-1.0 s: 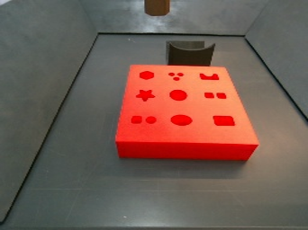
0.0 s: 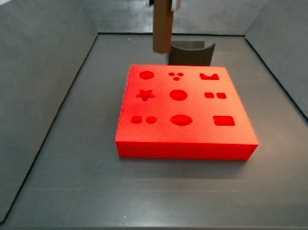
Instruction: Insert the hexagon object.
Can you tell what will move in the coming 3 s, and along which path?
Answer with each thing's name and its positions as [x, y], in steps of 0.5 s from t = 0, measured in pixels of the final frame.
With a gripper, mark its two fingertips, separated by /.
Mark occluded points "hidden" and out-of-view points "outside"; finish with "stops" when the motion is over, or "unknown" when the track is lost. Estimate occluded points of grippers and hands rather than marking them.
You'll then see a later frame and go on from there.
brown hexagonal peg: [163, 21] [156, 36] [147, 44] [147, 54] [144, 58] [150, 60] [155, 62]
gripper: [174, 9]/[152, 6] [162, 34]/[147, 29] [155, 40]/[141, 35] [155, 49]/[141, 44] [150, 58]/[137, 54] [159, 68]/[146, 63] [161, 71]/[149, 65]

